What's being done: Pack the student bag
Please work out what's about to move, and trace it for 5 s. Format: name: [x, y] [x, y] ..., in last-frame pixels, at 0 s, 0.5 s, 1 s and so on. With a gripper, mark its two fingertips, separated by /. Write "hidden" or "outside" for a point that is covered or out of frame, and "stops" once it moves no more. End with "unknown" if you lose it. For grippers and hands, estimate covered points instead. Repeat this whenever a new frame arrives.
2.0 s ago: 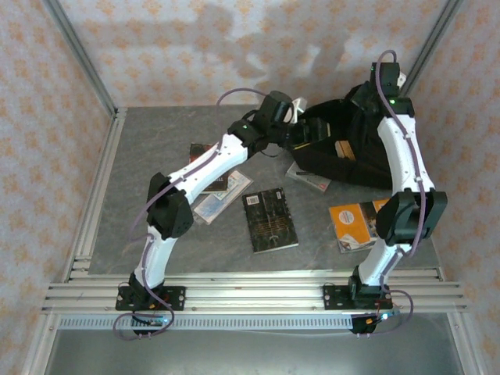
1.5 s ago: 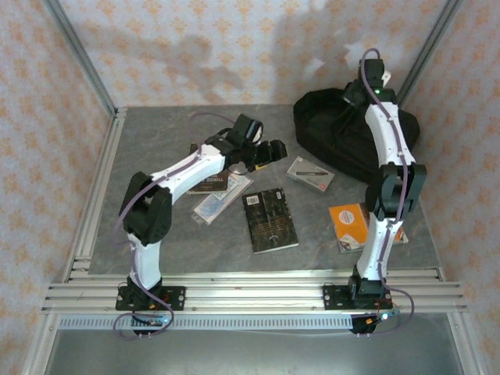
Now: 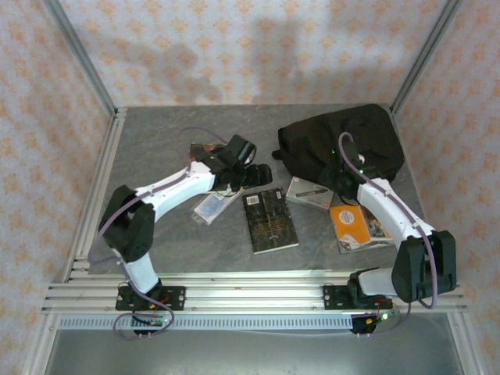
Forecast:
grey box with pen picture: [309, 194] [300, 193] [291, 192] [291, 193] [290, 193] [289, 194] [289, 194] [289, 194] [290, 188] [291, 181] [278, 193]
robot's left gripper: [249, 184]/[269, 179] [232, 183]/[252, 177] [232, 182]/[251, 176] [229, 180]/[248, 174] [226, 179]/[246, 172] [227, 180]/[246, 173] [228, 180]/[247, 173] [228, 179]/[247, 172] [228, 179]/[247, 172] [236, 176]/[256, 169] [236, 178]/[256, 173]
robot's right gripper: [327, 178]/[342, 186] [321, 191]/[335, 201] [295, 200]/[306, 209] [277, 190]/[305, 190] [284, 190]/[309, 182] [281, 192]/[307, 184] [278, 192]/[303, 185] [278, 198]/[302, 190] [281, 197]/[301, 191] [280, 184]/[300, 178] [275, 203]/[288, 187]

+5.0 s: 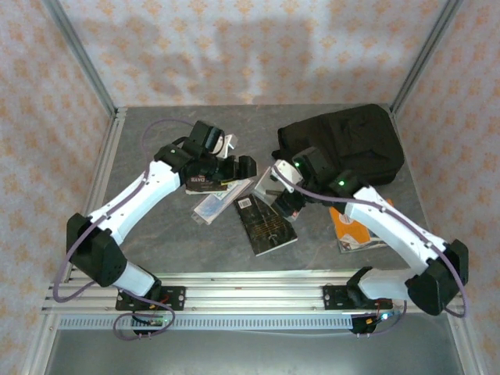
grey box with pen picture: [278, 193] [274, 201] [270, 209] [261, 204] [251, 199] [241, 194] [240, 193] [239, 193] [241, 188] [252, 161] [276, 149]
robot's left gripper: [236, 178]/[256, 173] [243, 193]/[260, 188] [257, 203]/[273, 201] [267, 202]/[273, 201] [247, 193]/[252, 190] [232, 189]/[237, 187] [229, 189]/[234, 186] [228, 188]/[233, 186] [228, 189]/[233, 186] [232, 169]/[237, 166] [271, 144]/[276, 141]
robot's right gripper: [275, 203]/[288, 186] [279, 213]/[285, 191] [276, 217]/[281, 195] [275, 219]/[281, 196] [274, 213]/[286, 184] [279, 146]/[307, 134] [309, 129]/[335, 127] [307, 137]/[328, 136] [317, 139]/[318, 139] [323, 124]/[323, 124] [315, 127]/[315, 127]

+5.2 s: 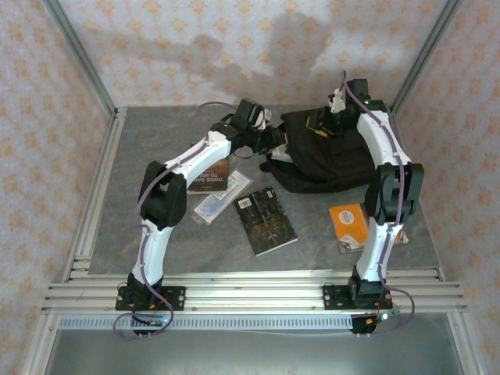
grey box with pen picture: [290, 148] [303, 141] [310, 138] [307, 140] [311, 138] hidden [317, 143] [313, 146] hidden hidden hidden
robot's left gripper: [280, 145]/[285, 142] [294, 139]/[298, 136] [300, 136]/[304, 132] [292, 140]/[297, 137] [306, 133]/[310, 129] [321, 143]/[333, 128] [303, 143]/[321, 128] [245, 127]/[267, 114] [183, 145]/[204, 129] [184, 158]/[206, 143] [183, 163]/[195, 153]
robot's right gripper: [308, 126]/[316, 131] [316, 115]/[330, 123] [321, 116]/[331, 121] [336, 110]/[336, 110] [333, 107]/[333, 107] [323, 107]/[323, 107] [327, 107]/[327, 107] [309, 115]/[310, 115] [283, 155]/[283, 155] [272, 154]/[288, 155] [242, 139]/[256, 141]

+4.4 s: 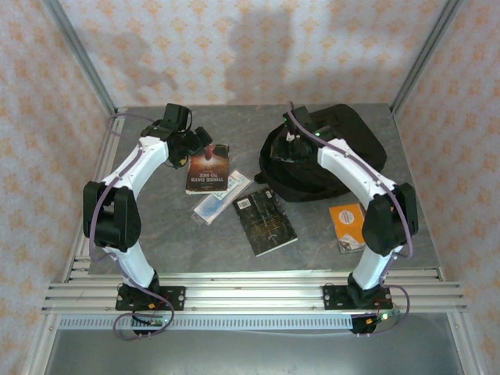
red-brown paperback book: [208, 168] [208, 168] [208, 168] [207, 168] [205, 167] [207, 167] [215, 161] [234, 136] [237, 126] [233, 127] [223, 141]
robot's left gripper: [184, 158]/[205, 142] [182, 160]/[197, 148] [188, 171]/[198, 162] [189, 169]/[197, 163] [190, 168]/[195, 164] [187, 168]/[192, 164] [191, 169]/[204, 157] [195, 161]/[203, 136] [210, 153]/[212, 129] [216, 138]/[216, 127] [213, 135]/[213, 133]
robot's right gripper: [276, 154]/[285, 155] [249, 135]/[263, 136] [229, 151]/[240, 154] [222, 158]/[230, 161] [221, 160]/[226, 163] [216, 162]/[220, 165] [216, 164]/[218, 165] [238, 134]/[239, 135] [237, 125]/[238, 127] [235, 125]/[235, 127] [245, 127]/[251, 138]

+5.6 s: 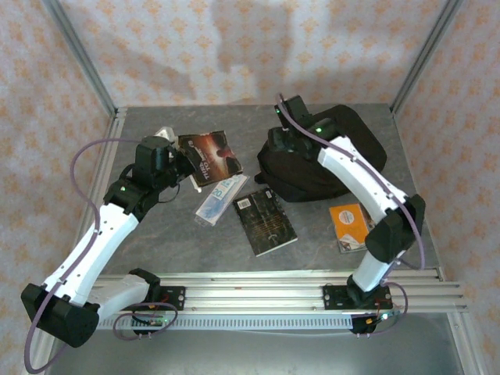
black backpack: [322, 153] [322, 153] [322, 153] [321, 154] [321, 154] [321, 154] [321, 154] [321, 154] [321, 154] [324, 153] [339, 149]
red-brown paperback book: [210, 159] [206, 163] [205, 165] [205, 165] [205, 166] [204, 166] [208, 166] [242, 161] [276, 156] [308, 152] [326, 155]
robot's left gripper: [195, 155]/[197, 153] [193, 158]/[195, 157] [191, 159]/[193, 158] [191, 160]/[193, 159] [191, 160]/[193, 159] [190, 160]/[193, 159] [194, 161]/[196, 160] [240, 152]/[242, 151] [273, 145]/[275, 144] [307, 144]/[308, 143] [329, 159]/[340, 148]
robot's right gripper: [276, 139]/[295, 137] [275, 159]/[290, 155] [265, 171]/[279, 165] [273, 181]/[280, 178] [274, 176]/[278, 175] [278, 174]/[278, 174] [296, 155]/[296, 155] [332, 127]/[332, 127] [330, 124]/[330, 124] [324, 122]/[324, 122] [322, 124]/[322, 124]

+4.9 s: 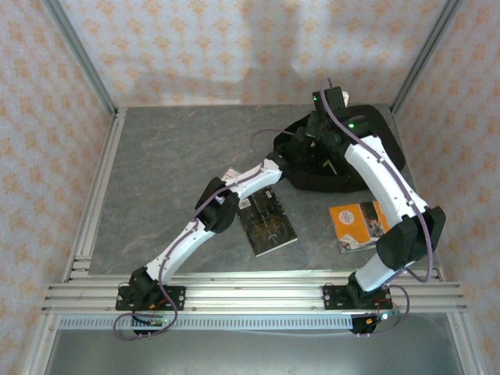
clear plastic ruler set: [222, 197] [222, 197] [222, 197] [222, 197] [222, 196] [224, 193] [224, 191] [229, 188] [242, 178] [255, 171] [262, 170]
robot's left gripper: [332, 156]/[342, 145] [302, 145]/[314, 135] [241, 161]/[255, 152] [210, 180]/[227, 172] [193, 203]/[202, 195] [202, 202]/[208, 196] [203, 201]/[208, 196] [203, 200]/[208, 195] [202, 198]/[215, 182] [210, 195]/[221, 178] [232, 187]/[237, 177]
robot's right gripper: [322, 124]/[322, 124] [330, 121]/[330, 121] [302, 139]/[303, 139] [288, 160]/[301, 160] [244, 176]/[260, 174] [240, 173]/[255, 173] [243, 168]/[255, 173] [240, 170]/[240, 170] [257, 164]/[257, 164] [287, 150]/[287, 151] [298, 155]/[298, 155]

